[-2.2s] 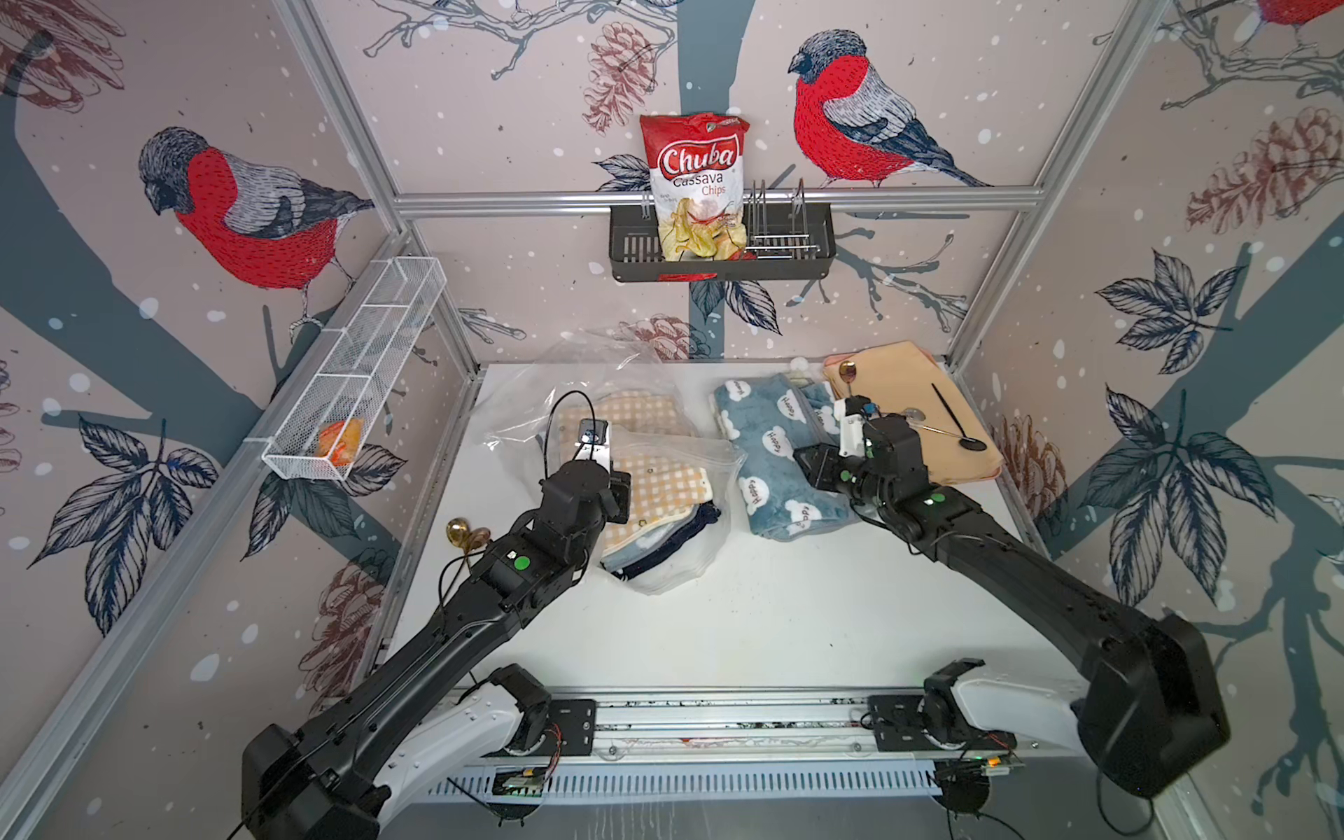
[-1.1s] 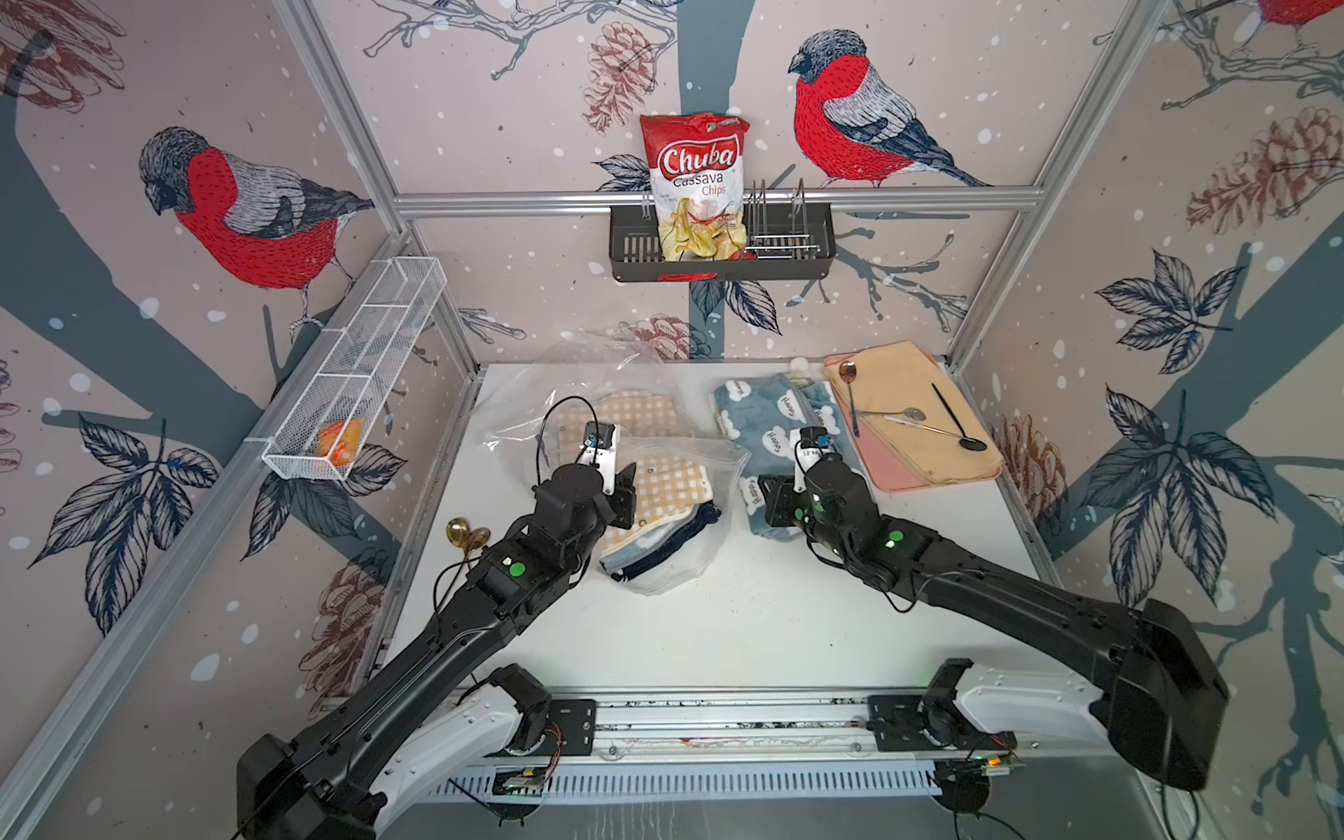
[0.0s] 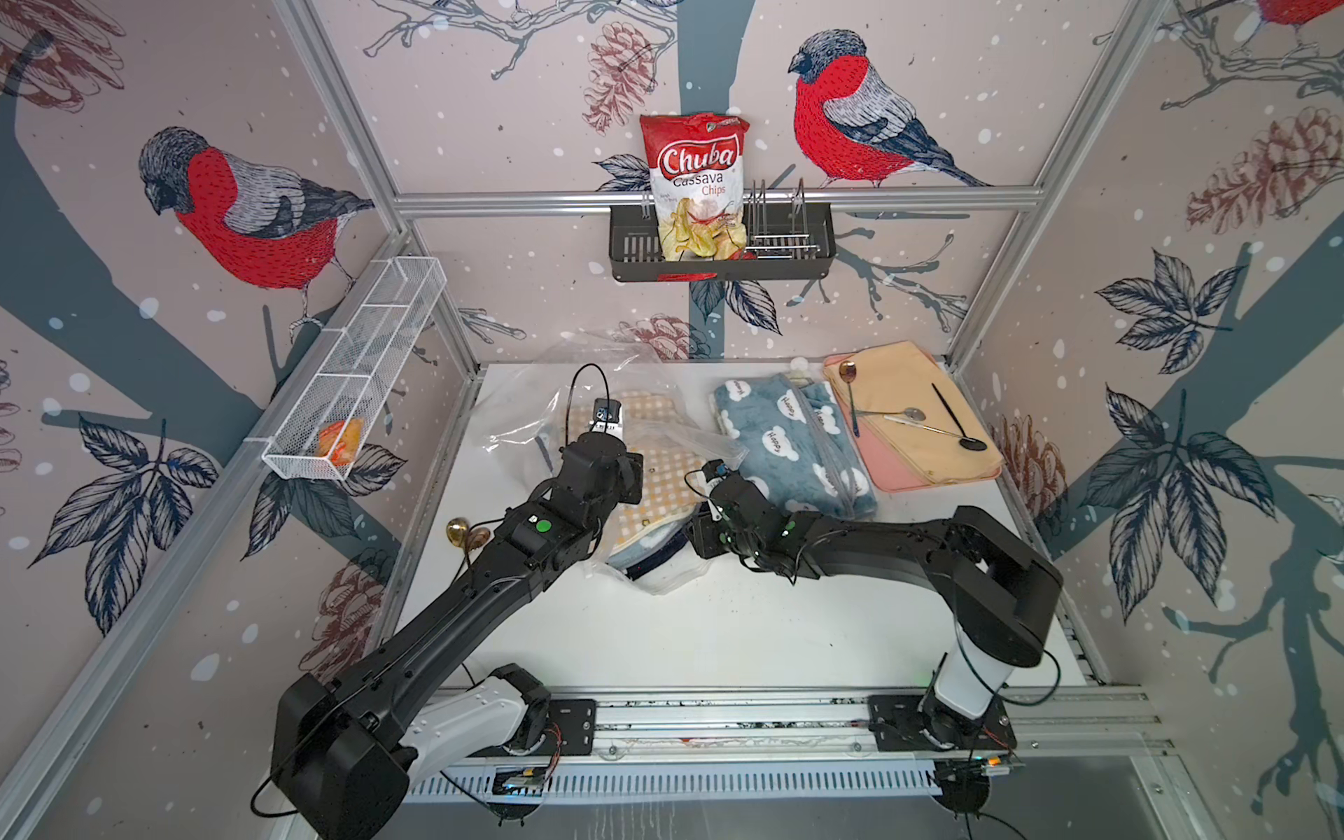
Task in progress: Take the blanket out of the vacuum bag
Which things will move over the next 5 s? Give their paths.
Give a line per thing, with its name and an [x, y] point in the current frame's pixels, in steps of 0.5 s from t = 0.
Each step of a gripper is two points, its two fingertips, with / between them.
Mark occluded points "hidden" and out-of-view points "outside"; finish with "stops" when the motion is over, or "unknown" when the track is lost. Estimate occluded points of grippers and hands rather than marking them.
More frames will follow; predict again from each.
robot's right gripper: [684, 529]/[703, 524] [680, 506]/[698, 503] [679, 493]/[697, 491] [678, 511]/[693, 516] [680, 504]/[694, 510] [683, 490]/[693, 500] [664, 488]/[672, 502] [651, 483]/[658, 496] [642, 475]/[646, 481] [639, 497]/[650, 510] [635, 488]/[642, 498]

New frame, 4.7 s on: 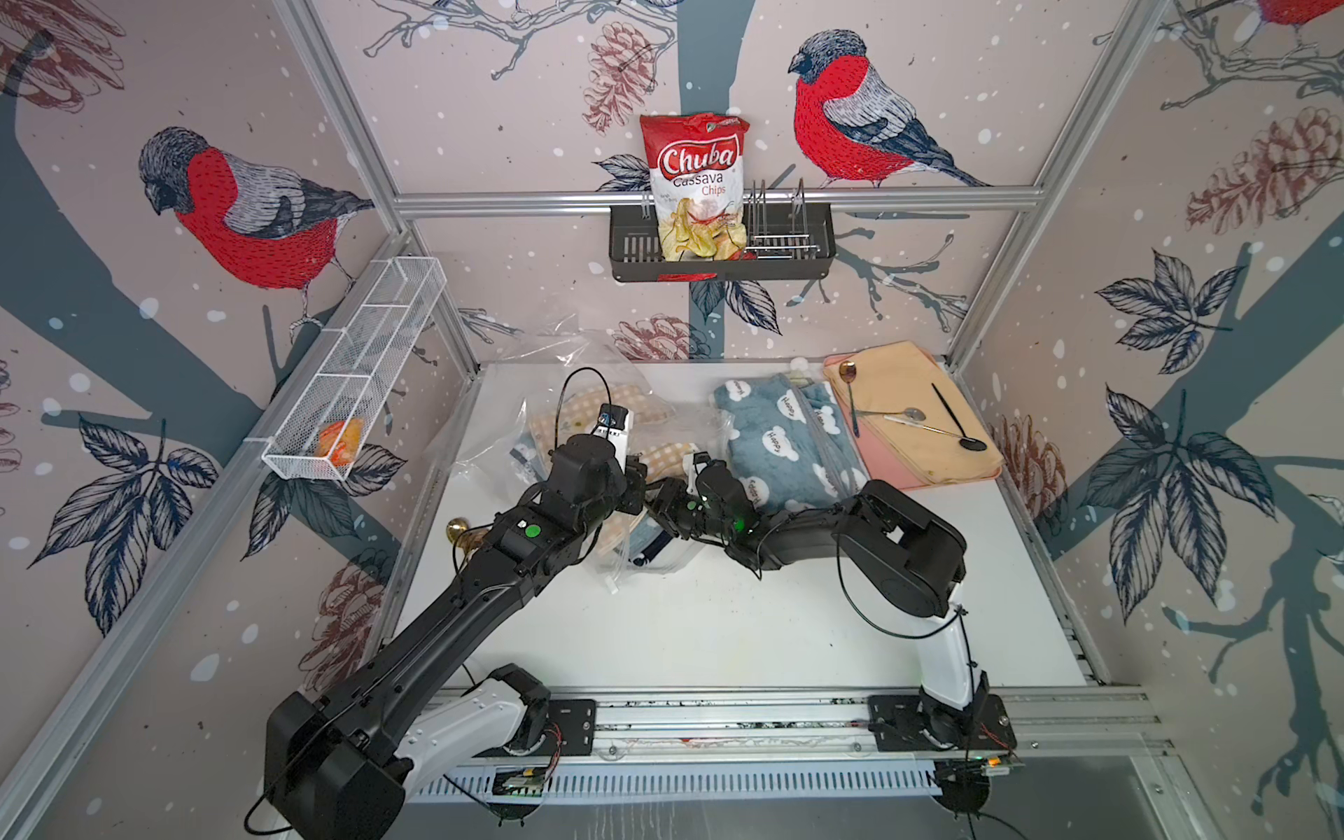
yellow checkered blanket: [611, 451] [609, 449] [609, 449] [609, 449] [607, 449] [607, 449] [607, 449] [607, 449] [617, 462] [641, 483] [667, 488]
robot's right gripper: [633, 491]/[644, 505] [630, 478]/[633, 482] [635, 491]/[645, 503] [634, 491]/[646, 505] [625, 474]/[634, 484] [629, 486]/[641, 501] [624, 471]/[634, 485] [623, 471]/[624, 472] [627, 467]/[628, 468] [645, 485]/[646, 486] [658, 475]/[659, 475]

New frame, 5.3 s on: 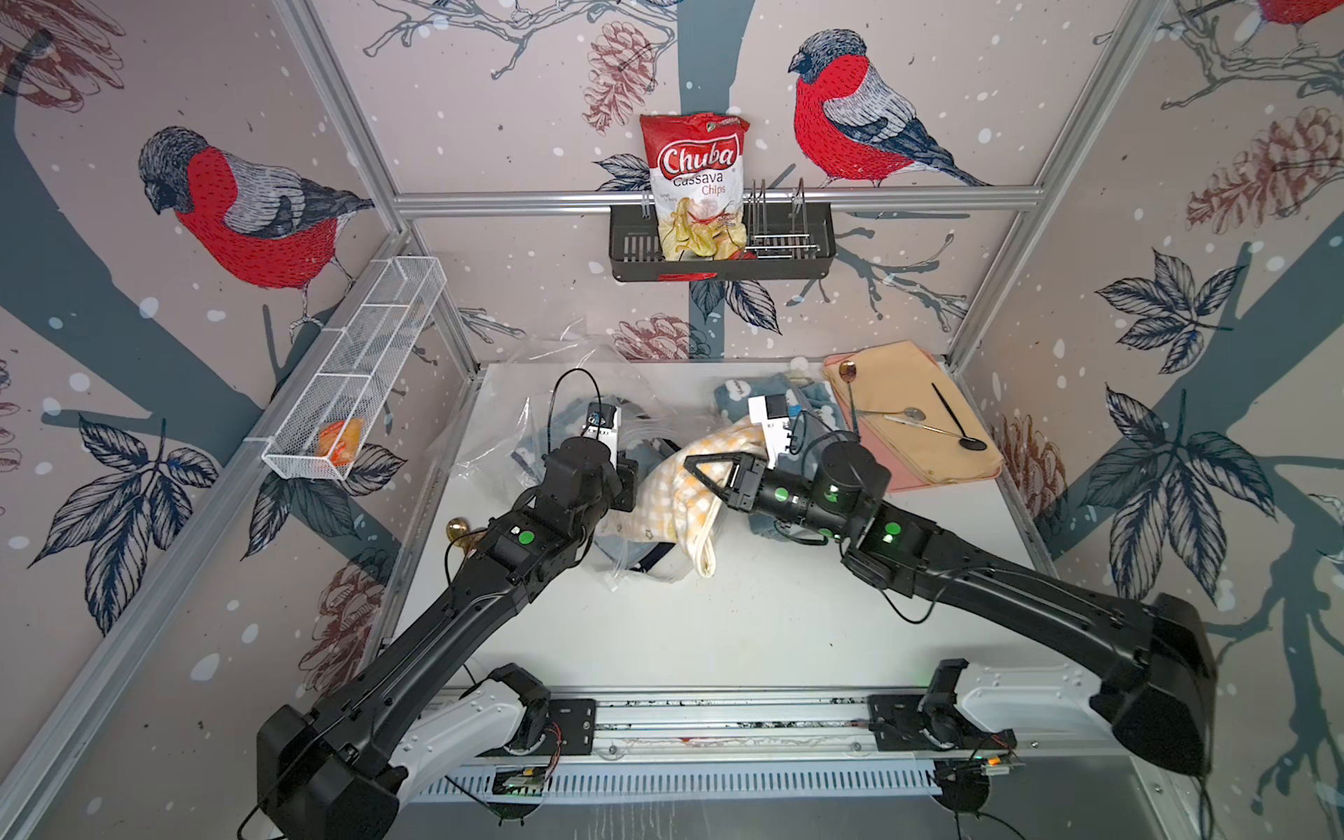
yellow checkered blanket: [680, 491] [781, 410] [834, 408] [831, 383] [812, 386] [795, 424] [798, 437] stops
robot's right gripper: [687, 460]/[688, 461] [791, 357]/[792, 357] [856, 369]/[857, 370] [827, 329]/[827, 330] [812, 425]/[813, 426] [808, 396]/[808, 398] [813, 477]/[824, 492] [830, 484]/[850, 499] [773, 466]/[780, 466] [758, 475]/[768, 473] [760, 483]/[784, 478]

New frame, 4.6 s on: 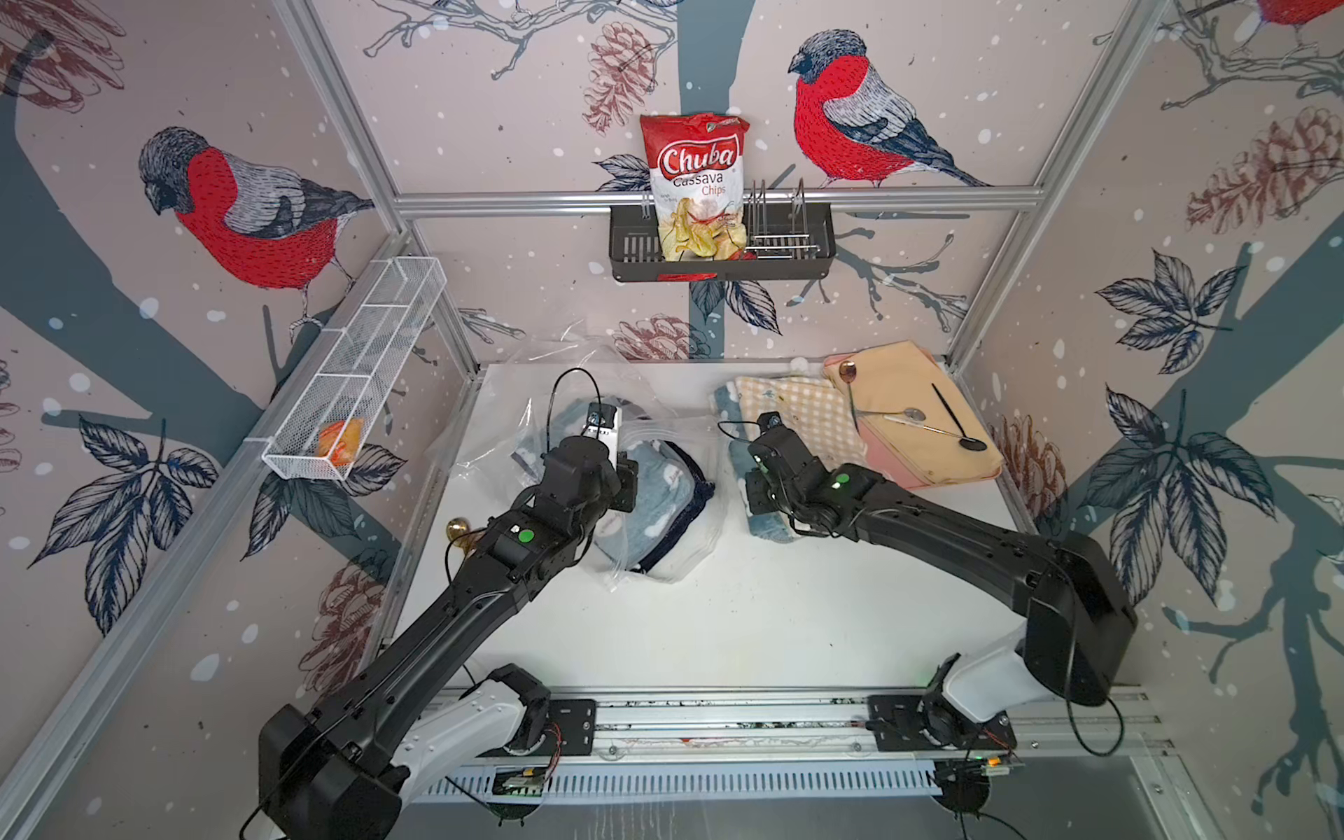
robot's right gripper: [754, 480]/[766, 478] [763, 483]/[792, 477] [785, 482]/[800, 479] [780, 461]/[782, 461] [746, 485]/[749, 485] [760, 448]/[783, 450] [723, 403]/[754, 401] [739, 399]/[740, 399] [736, 386]/[737, 386] [726, 397]/[727, 397] [718, 385]/[745, 385]

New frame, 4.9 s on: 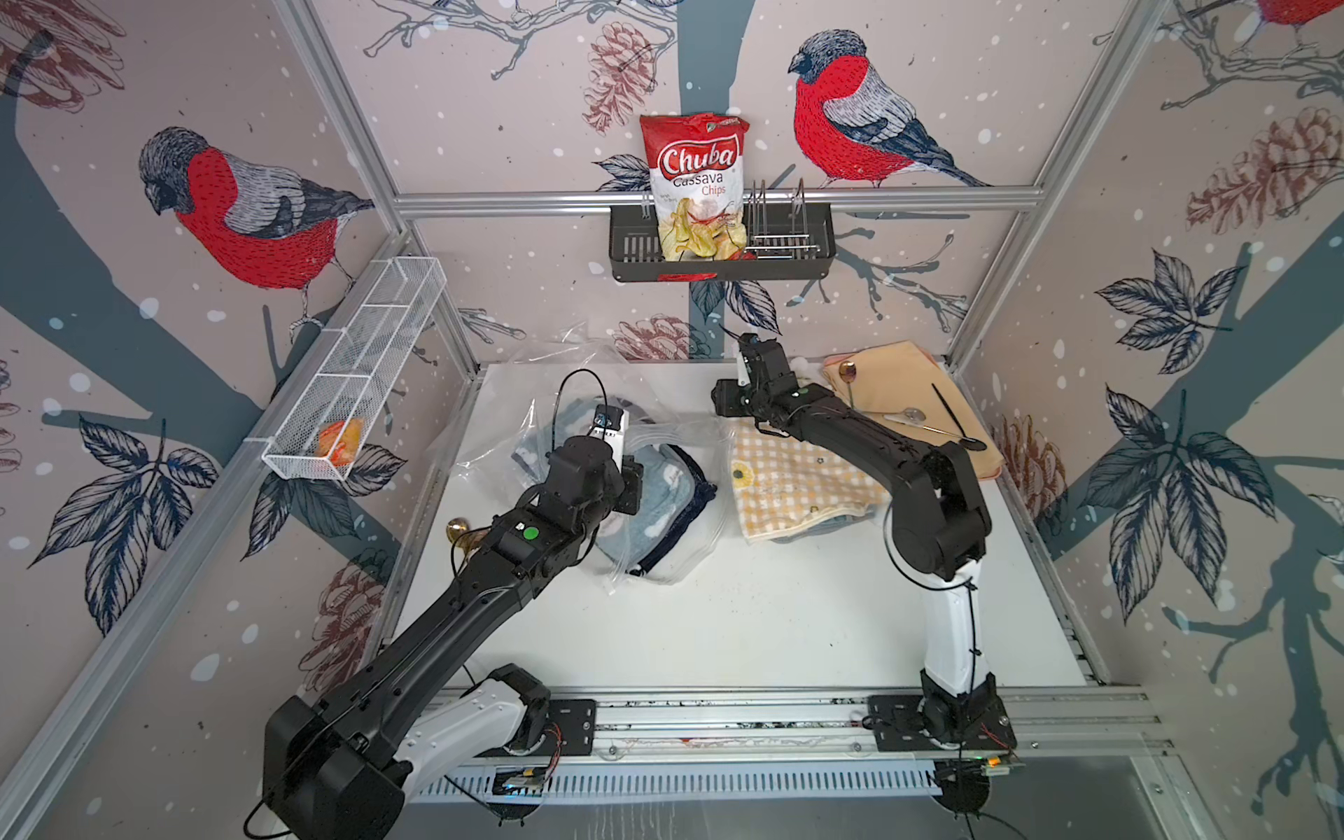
robot's right gripper: [710, 394]/[736, 393] [747, 415]/[757, 416] [740, 470]/[743, 470] [677, 508]/[683, 508] [666, 510]/[677, 511] [670, 501]/[682, 507] [654, 520]/[665, 529] [647, 522]/[660, 533] [638, 506]/[639, 507] [643, 523]/[657, 531] [639, 527]/[654, 537]

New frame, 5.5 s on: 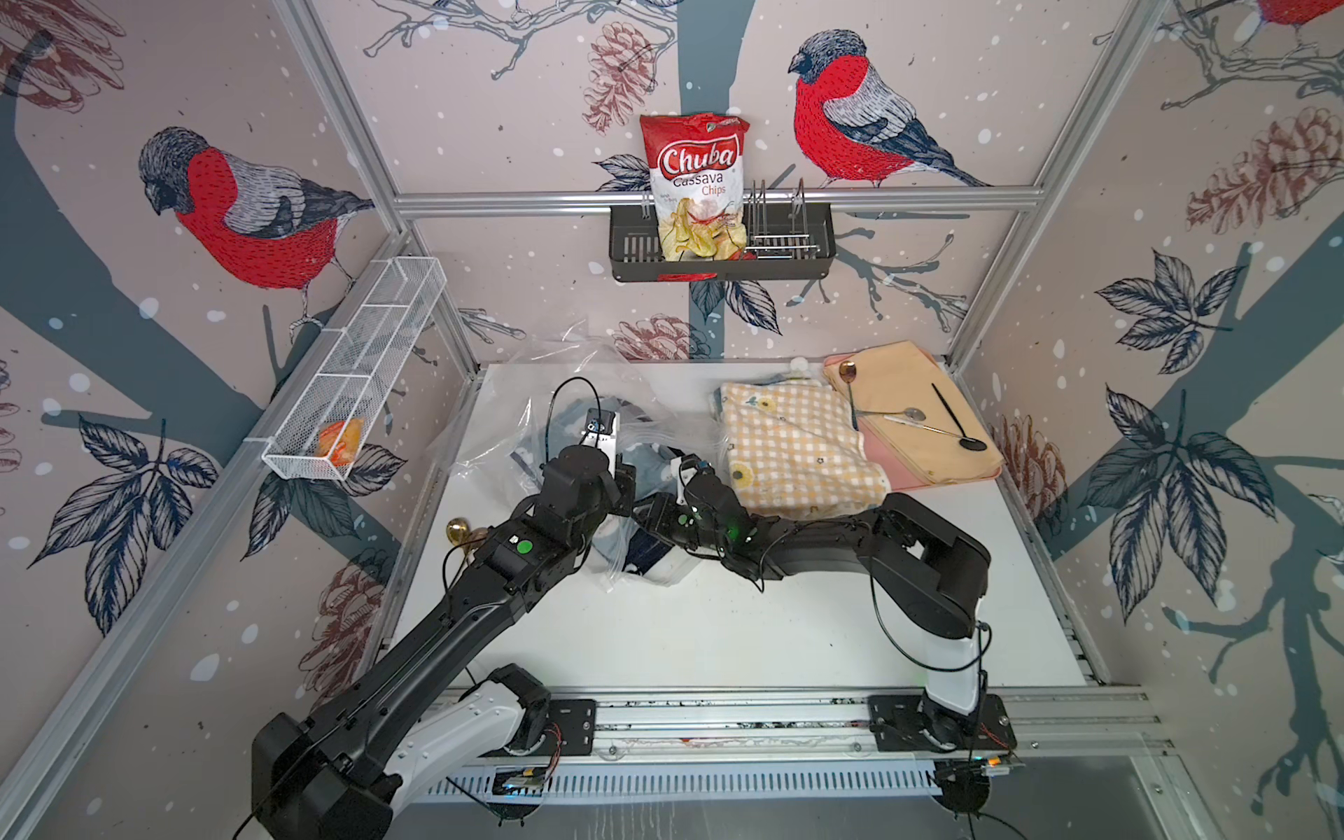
robot's right gripper: [626, 508]/[636, 514] [638, 517]/[653, 526] [626, 505]/[636, 513] [620, 490]/[623, 492] [630, 507]/[646, 518] [611, 503]/[624, 516] [600, 470]/[603, 474] [615, 492]/[627, 504] [614, 491]/[628, 507] [614, 492]/[615, 493] [606, 469]/[607, 471]

